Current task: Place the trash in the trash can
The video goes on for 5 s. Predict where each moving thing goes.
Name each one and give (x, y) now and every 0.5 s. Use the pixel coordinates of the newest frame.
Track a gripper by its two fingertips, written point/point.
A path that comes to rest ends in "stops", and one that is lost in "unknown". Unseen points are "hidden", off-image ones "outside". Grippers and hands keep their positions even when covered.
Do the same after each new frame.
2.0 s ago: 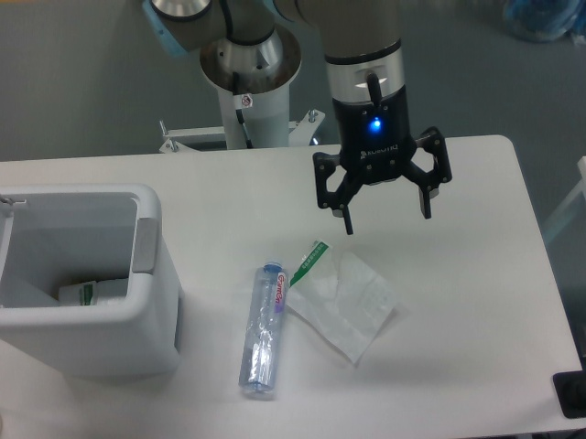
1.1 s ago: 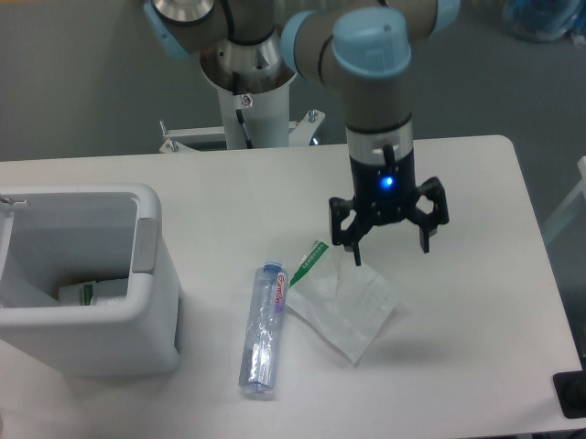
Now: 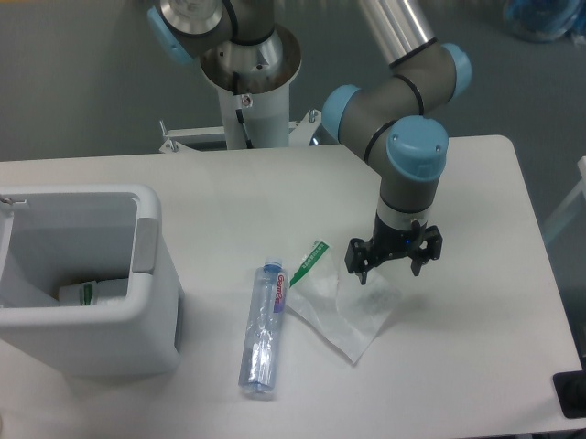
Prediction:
white plastic bag with green stripe: (342, 301) (342, 301) (342, 301) (342, 304) (347, 313) (370, 325) (399, 326) (376, 292) (243, 262) (105, 239) (60, 231)
gripper: (413, 269)/(364, 277) (409, 278)/(363, 289) (399, 287)/(353, 299) (392, 289)/(347, 301) (376, 294)/(360, 298) (378, 294)/(373, 295) (411, 288)/(407, 289) (390, 256)/(385, 256) (264, 206)/(258, 205) (120, 192)/(114, 190) (72, 182)/(66, 180)

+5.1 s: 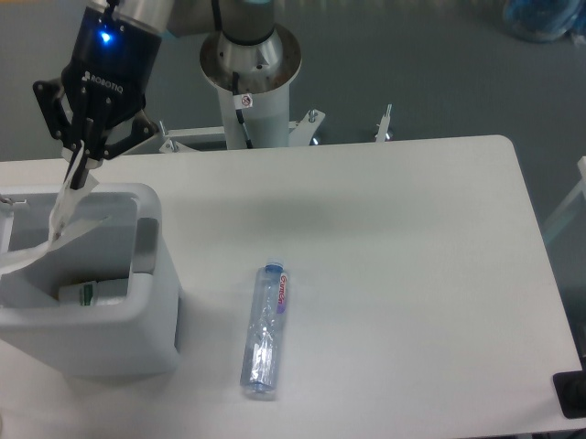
white plastic bag with green stripe: (55, 230) (57, 256) (59, 274) (77, 287) (93, 294) stops
gripper: (75, 186)/(69, 184) (87, 212)/(81, 210) (83, 224)/(78, 221) (109, 229)/(55, 207) (169, 211)/(98, 193) (309, 242)/(241, 242) (360, 297)/(303, 309) (336, 336)/(279, 340) (294, 358)/(240, 355) (289, 367)/(236, 363) (283, 370)/(231, 365)

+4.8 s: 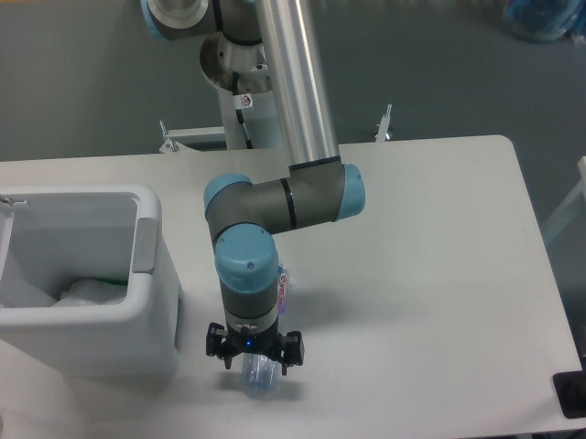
clear plastic water bottle: (266, 329) (266, 329) (266, 329) (266, 329) (266, 329) (266, 329) (266, 329) (266, 329) (267, 330) (302, 335) (340, 316)
gripper: (284, 370)/(232, 364) (280, 374)/(229, 367) (281, 374)/(231, 367) (283, 375)/(234, 369) (283, 377)/(235, 371) (280, 377)/(239, 372) (280, 376)/(241, 371) (280, 376)/(245, 372) (280, 377)/(245, 373) (321, 383)/(280, 383) (382, 370)/(330, 382)

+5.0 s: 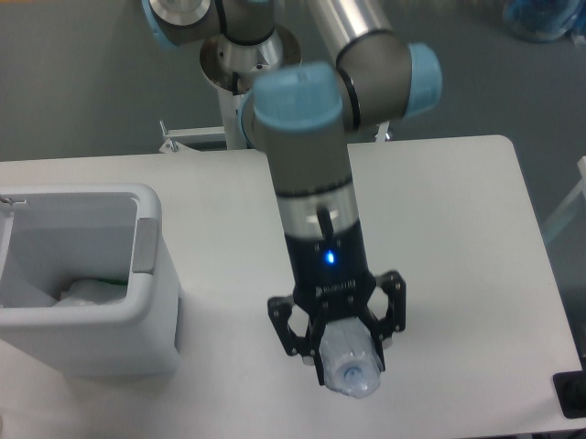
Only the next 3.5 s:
clear plastic water bottle: (340, 316) (239, 271) (108, 259) (72, 265) (61, 271) (84, 279) (99, 291) (99, 291)
gripper: (382, 370)/(330, 382) (292, 312)/(225, 323) (133, 308)/(60, 308) (66, 313)/outside (60, 314)/outside (74, 307)/(11, 300) (87, 267)/(6, 257) (269, 285)/(193, 292)

